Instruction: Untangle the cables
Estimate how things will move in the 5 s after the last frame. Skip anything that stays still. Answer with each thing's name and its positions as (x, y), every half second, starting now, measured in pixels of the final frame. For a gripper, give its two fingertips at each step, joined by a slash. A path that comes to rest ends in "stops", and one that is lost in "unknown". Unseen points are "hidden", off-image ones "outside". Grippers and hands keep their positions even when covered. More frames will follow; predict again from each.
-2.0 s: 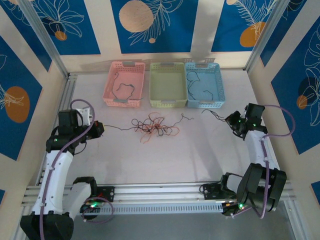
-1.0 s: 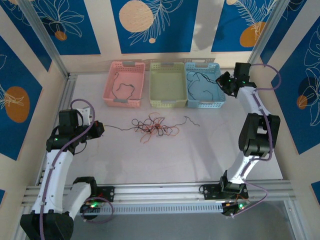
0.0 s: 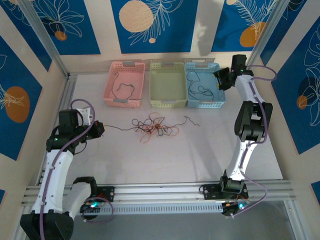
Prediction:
black cable: (173, 123) (173, 123) (173, 123) (173, 123) (173, 123) (173, 123) (173, 123) (173, 123) (174, 121) (182, 120) (205, 124)
orange-red cable: (151, 127) (151, 127) (151, 127) (151, 127) (151, 127) (151, 127) (151, 127) (150, 127) (152, 125) (156, 122) (160, 124)
robot's right gripper: (214, 76)/(217, 84) (183, 94)/(188, 97) (158, 125)/(165, 124) (161, 117)/(167, 118) (158, 118)/(163, 121) (160, 118)/(161, 118) (159, 115)/(163, 119) (159, 116)/(160, 116) (162, 116)/(162, 116) (182, 108)/(182, 108) (226, 120)/(226, 120)

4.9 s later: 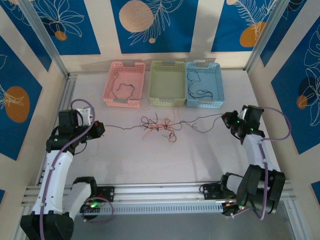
black cable: (203, 123) (215, 130) (219, 125) (207, 103) (207, 97) (208, 91) (209, 89) stops
black cable: (139, 124) (132, 124) (121, 125) (122, 125) (123, 125) (123, 125) (124, 125) (127, 125) (134, 128) (142, 130) (142, 130)
dark grey cable: (165, 130) (159, 129) (148, 128) (147, 127) (147, 127) (147, 127) (148, 127) (150, 128) (158, 129) (166, 130) (166, 130)
orange-red cable: (162, 130) (156, 131) (146, 133) (147, 133) (147, 133) (148, 133) (149, 133) (152, 133) (159, 134) (167, 136) (167, 136)
orange-red cable: (161, 124) (152, 126) (141, 126) (142, 125) (142, 125) (142, 125) (143, 125) (145, 126) (152, 128) (158, 131) (158, 131)
robot's left gripper: (104, 126)/(104, 126) (97, 127)/(97, 127) (94, 127)/(95, 127) (96, 126)/(96, 126) (97, 126)/(97, 126) (97, 126)/(97, 126) (98, 126)/(98, 126) (102, 126)/(102, 126) (112, 127)/(113, 127) stops
robot's right gripper: (222, 116)/(222, 116) (237, 124)/(237, 124) (233, 119)/(233, 119) (220, 85)/(220, 86) (219, 67)/(219, 67) (213, 72)/(213, 72) (211, 74)/(216, 78) (205, 83)/(212, 88) (187, 114)/(193, 116) (175, 129)/(180, 130) (177, 126)/(182, 128)

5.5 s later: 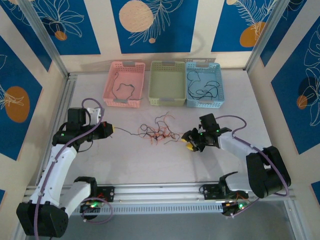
black cable: (142, 130) (141, 130) (141, 130) (141, 130) (142, 128) (130, 125) (109, 122) (109, 121) (116, 121) (118, 122) (118, 122)
dark grey cable: (166, 130) (166, 130) (166, 130) (166, 131) (170, 130) (166, 128) (141, 127) (136, 126) (138, 124) stops
orange-red cable: (167, 136) (167, 136) (166, 136) (166, 135) (175, 131) (186, 130) (185, 131) (174, 133) (161, 135) (156, 138) (159, 137)
orange-red cable: (158, 131) (158, 131) (158, 131) (158, 131) (160, 131) (148, 129) (127, 126) (126, 124) (130, 123) stops
robot's left gripper: (114, 128)/(114, 128) (113, 128)/(113, 128) (112, 128)/(113, 128) (113, 128)/(113, 128) (111, 128)/(111, 128) (91, 127)/(91, 127) (79, 129)/(80, 128) (85, 126)/(86, 126) (91, 126)/(91, 126) stops
robot's right gripper: (182, 140)/(186, 145) (180, 140)/(183, 146) (179, 139)/(181, 145) (178, 137)/(179, 139) (194, 130)/(194, 130) (229, 131)/(229, 131) (241, 133)/(241, 133) (221, 115)/(221, 115) (172, 123)/(172, 123) (153, 128)/(155, 127) (148, 133)/(154, 132)

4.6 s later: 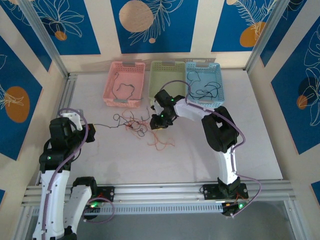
black cable: (118, 122) (118, 122) (118, 122) (117, 123) (117, 123) (117, 123) (118, 123) (119, 123) (128, 124) (133, 125) (133, 125)
dark grey cable: (140, 124) (139, 124) (140, 124) (142, 124) (143, 124) (144, 124) (144, 124) (144, 124) (149, 125) (152, 127) (152, 126)
orange-red cable: (156, 137) (159, 137) (169, 134) (180, 130) (190, 127) (182, 112) (173, 97) (165, 82) stops
orange-red cable: (133, 123) (133, 123) (133, 123) (133, 123) (134, 124) (134, 124) (134, 124) (134, 124) (143, 126) (147, 127) (147, 127)
robot's left gripper: (92, 126)/(93, 126) (93, 126)/(93, 126) (93, 126)/(93, 126) (90, 126)/(91, 126) (89, 126)/(90, 126) (90, 126)/(91, 126) (91, 126)/(92, 126) (92, 126)/(92, 126) (103, 125)/(104, 125) stops
robot's right gripper: (153, 129)/(156, 129) (148, 133)/(153, 132) (152, 134)/(153, 134) (190, 126)/(190, 126) (192, 119)/(193, 119) (181, 85)/(182, 85) (172, 66)/(172, 66) (170, 76)/(176, 79) (162, 106)/(167, 106) (159, 122)/(165, 123) (160, 127)/(165, 127)

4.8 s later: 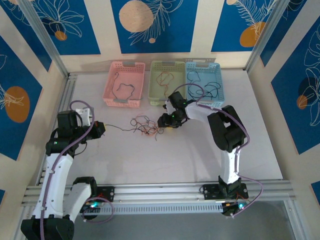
black cable: (133, 125) (133, 125) (133, 125) (130, 122) (126, 125) (119, 123) (114, 123) (110, 123) (111, 123) stops
dark grey cable: (152, 127) (152, 126) (155, 123) (187, 121) (189, 127) (186, 127) (197, 126) (207, 123) (211, 96) (214, 71) (210, 73)
orange-red cable: (147, 127) (147, 127) (149, 125) (148, 124) (142, 130) (135, 127) (132, 126) stops
robot's left gripper: (104, 126)/(105, 126) (104, 126)/(105, 126) (104, 126)/(104, 125) (98, 126)/(98, 126) (90, 127)/(90, 127) (86, 127)/(87, 127) (83, 128)/(83, 128) (85, 127)/(86, 127) stops
robot's right gripper: (159, 127)/(166, 127) (161, 127)/(161, 127) (167, 120)/(167, 120) (212, 123)/(212, 123) (227, 125)/(227, 126) (232, 128)/(232, 128) (237, 129)/(237, 130) (223, 117)/(223, 118) (226, 89)/(226, 89) (226, 53)/(226, 53) (223, 47)/(223, 47)

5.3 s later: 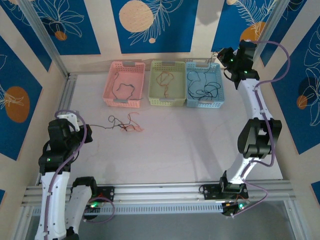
black cable: (113, 124) (114, 124) (130, 124) (136, 128) (135, 128) (135, 128) (135, 128) (134, 128) (134, 127) (138, 125) (141, 124)
dark grey cable: (207, 74) (203, 90) stops
orange-red cable: (131, 125) (132, 125) (148, 130) (158, 136) (158, 134) (158, 134) (158, 135) (157, 135) (155, 136) (166, 133) (171, 128)
robot's left gripper: (88, 127)/(88, 127) (88, 126)/(89, 126) (101, 124)/(101, 124) (107, 125)/(107, 125) stops
robot's right gripper: (222, 53)/(222, 53) (208, 78)/(212, 84) (185, 100)/(190, 103) (162, 129)/(168, 129) (160, 138)/(166, 138) (160, 138)/(162, 138) (156, 133)/(161, 132) (150, 135)/(155, 133) (151, 136)/(153, 135) (164, 131)/(165, 131) (176, 125)/(176, 125)

